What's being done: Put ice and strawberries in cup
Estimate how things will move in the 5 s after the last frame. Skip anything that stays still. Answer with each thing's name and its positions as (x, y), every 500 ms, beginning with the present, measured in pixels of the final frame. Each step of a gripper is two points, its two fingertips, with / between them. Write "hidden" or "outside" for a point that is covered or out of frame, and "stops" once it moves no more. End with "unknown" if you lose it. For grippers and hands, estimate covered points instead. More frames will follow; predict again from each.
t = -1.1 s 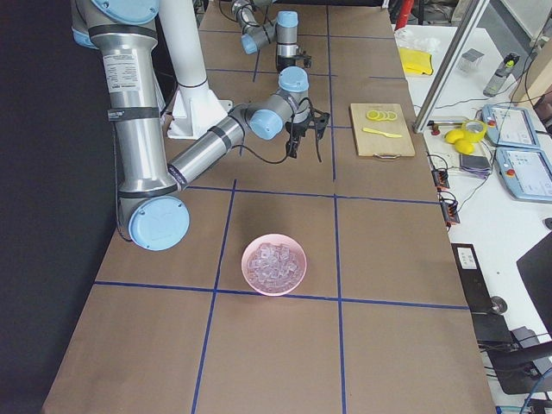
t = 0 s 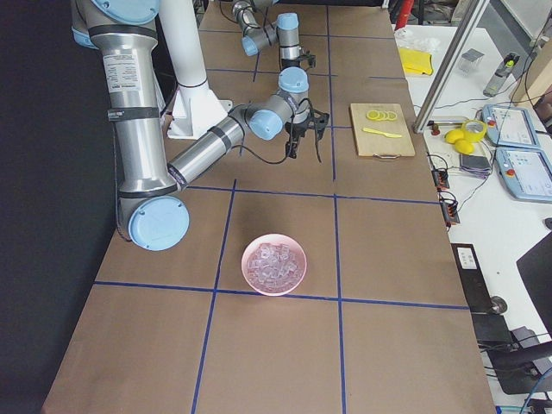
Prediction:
right gripper: (293, 158)/(291, 155) (296, 162)/(294, 160) (299, 206)/(297, 203) (302, 256)/(301, 251) (305, 304)/(305, 298) stops
left gripper: (291, 89)/(291, 85) (295, 73)/(295, 69) outside outside outside outside outside outside outside outside outside

